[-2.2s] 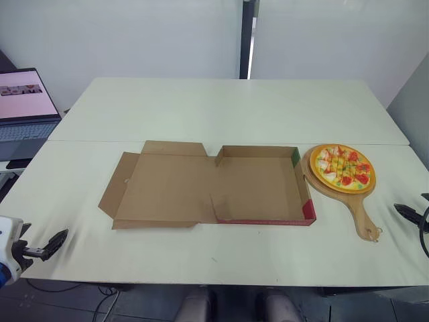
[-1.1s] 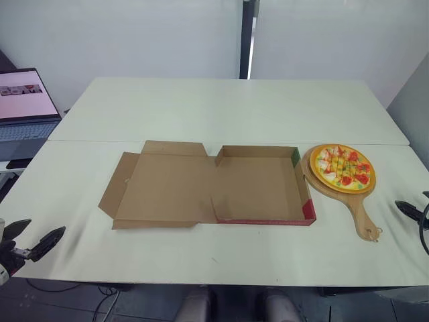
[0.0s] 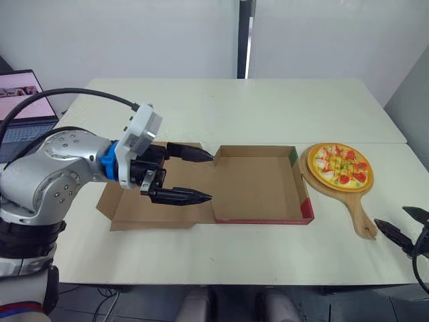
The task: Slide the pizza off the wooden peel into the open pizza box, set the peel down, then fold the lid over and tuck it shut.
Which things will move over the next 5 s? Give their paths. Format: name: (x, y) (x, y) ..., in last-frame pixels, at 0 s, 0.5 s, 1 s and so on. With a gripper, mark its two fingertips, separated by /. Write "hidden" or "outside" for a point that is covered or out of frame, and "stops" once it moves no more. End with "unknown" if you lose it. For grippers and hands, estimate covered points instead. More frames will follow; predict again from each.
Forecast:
toy pizza: (342, 168) (342, 168) (339, 166) (339, 163) (349, 159) (349, 151) (329, 137) (306, 128) (284, 142) (282, 147) (282, 148)
wooden pizza peel: (343, 181) (343, 181) (340, 180) (339, 177) (347, 173) (348, 165) (331, 150) (310, 140) (291, 152) stops
left gripper: (214, 158)/(212, 197) (227, 160)/(223, 201) (235, 161)/(231, 202) (237, 160)/(232, 202) (235, 157)/(231, 198) (228, 153)/(226, 191) (215, 150)/(214, 186) (202, 149)/(202, 183) (197, 154)/(198, 189) (197, 157)/(198, 193) (198, 159)/(198, 195)
right gripper: (374, 219)/(402, 207) (349, 210)/(377, 199) (341, 204)/(361, 196) (345, 202)/(356, 198) (352, 198)/(362, 195) (356, 190)/(365, 186) (345, 177)/(355, 172) (332, 169)/(342, 161) (321, 176)/(330, 165) (322, 175)/(329, 163) (325, 173)/(331, 160)

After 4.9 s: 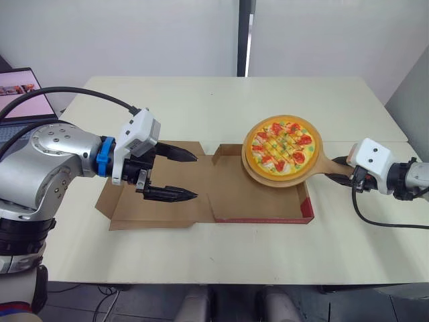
toy pizza: (282, 148) (274, 161) (253, 188) stops
wooden pizza peel: (290, 155) (297, 149) (311, 130) (360, 142) (370, 157) (371, 174) (372, 187) stops
left gripper: (198, 159)/(198, 195) (198, 160)/(198, 196) (199, 161)/(198, 198) (213, 154)/(211, 191) (219, 150)/(220, 187) (224, 146)/(227, 182) (219, 145)/(226, 179) (170, 165)/(185, 187) (120, 222)/(133, 218) (128, 224)/(130, 213) (130, 222)/(132, 208)
right gripper: (324, 173)/(330, 160) (332, 167)/(338, 154) (346, 150)/(353, 137) (381, 173)/(392, 164) (383, 183)/(401, 176) (376, 191)/(402, 183) (365, 193)/(395, 182) (329, 180)/(349, 157) (271, 188)/(275, 153) (258, 196)/(257, 161) (256, 194)/(255, 158)

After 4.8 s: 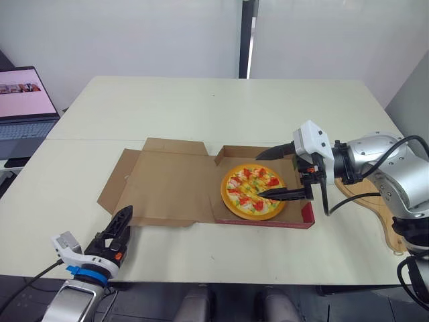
toy pizza: (253, 191) (253, 191) (252, 190) (249, 186) (249, 186) (249, 186) (247, 184) (243, 183) (240, 179) stops
cardboard pizza box: (208, 185) (206, 183) (205, 175) (211, 156) (229, 154) (229, 154) (230, 154) (235, 155) (246, 152) (252, 151) (253, 151)
left gripper: (129, 227)/(132, 205) (131, 216)/(132, 211) (131, 200)/(131, 198) (148, 159)/(149, 157) (184, 154)/(185, 152) (184, 158)/(186, 156) (184, 156)/(185, 154) (187, 140)/(189, 140) (200, 121)/(202, 121) (207, 109)/(209, 110) (206, 109)/(208, 110)
right gripper: (257, 195)/(255, 159) (256, 193)/(255, 157) (255, 188)/(255, 153) (256, 170)/(263, 138) (271, 154)/(284, 129) (291, 160)/(300, 149) (297, 168)/(302, 164) (302, 171)/(305, 169) (301, 192)/(303, 190) (302, 202)/(303, 200) (302, 180)/(303, 178)

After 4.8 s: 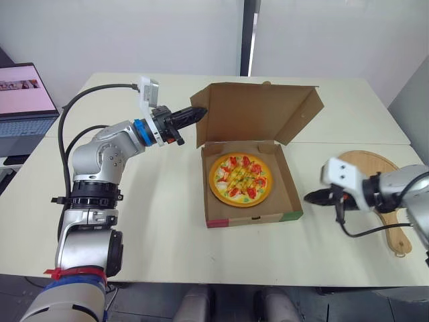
toy pizza: (241, 179) (241, 179) (241, 179) (245, 177) stops
cardboard pizza box: (253, 152) (253, 150) (253, 149) (257, 145) (262, 140) (261, 144) (259, 145) (258, 145) (258, 144) (258, 144) (257, 158)
left gripper: (206, 109)/(208, 110) (205, 108)/(207, 109) (205, 107)/(207, 108) (210, 103)/(212, 103) (213, 93)/(219, 97) (209, 92)/(215, 96) (202, 97)/(210, 102) (196, 100)/(207, 108) (199, 97)/(204, 98) (205, 101)/(208, 103) (205, 123)/(208, 124)
right gripper: (304, 199)/(304, 197) (299, 151)/(300, 149) (298, 120)/(299, 118) (306, 113)/(307, 111) (314, 109)/(315, 107) (310, 112)/(312, 110) (308, 112)/(309, 110) (306, 112)/(308, 110) (306, 112)/(307, 110) (302, 111)/(304, 109) (302, 129)/(304, 126)

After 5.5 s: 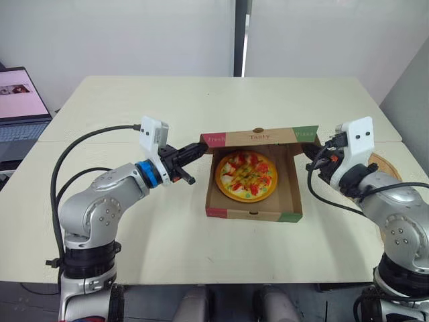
cardboard pizza box: (256, 172) (256, 177) (256, 178) (257, 180) (256, 181) (254, 181) stops
left gripper: (206, 144)/(208, 146) (207, 148)/(209, 150) (206, 150)/(208, 152) (204, 166)/(206, 168) (204, 175)/(206, 178) (198, 179)/(201, 186) (181, 182)/(183, 184) (189, 180)/(191, 182) (198, 179)/(199, 181) (207, 163)/(209, 165) (216, 148)/(218, 150)
right gripper: (301, 147)/(304, 144) (293, 166)/(313, 153) (312, 187)/(325, 172) (316, 162)/(317, 160) (305, 171)/(306, 169) (303, 169)/(304, 167) (302, 168)/(303, 166) (300, 170)/(301, 168) (298, 173)/(299, 171) (298, 175)/(299, 173) (300, 178)/(301, 176)

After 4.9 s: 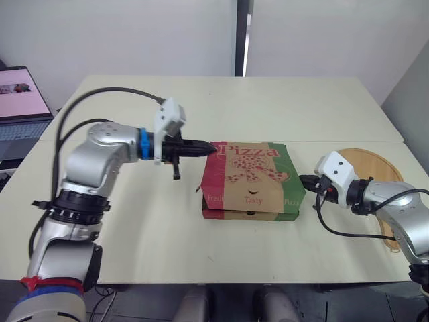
left gripper: (215, 147)/(217, 149) (219, 154)/(221, 156) (222, 161)/(224, 163) (224, 165)/(226, 167) (221, 169)/(223, 171) (211, 177)/(213, 179) (206, 183)/(207, 185) (218, 176)/(220, 178) (231, 168)/(233, 170) stops
right gripper: (298, 178)/(299, 176) (308, 178)/(310, 176) (319, 178)/(321, 176) (301, 175)/(302, 173) (262, 171)/(263, 169) (256, 176)/(257, 174) (253, 179)/(255, 176) (263, 181)/(267, 169) (273, 182)/(280, 162) (272, 194)/(281, 165) (271, 201)/(282, 167)

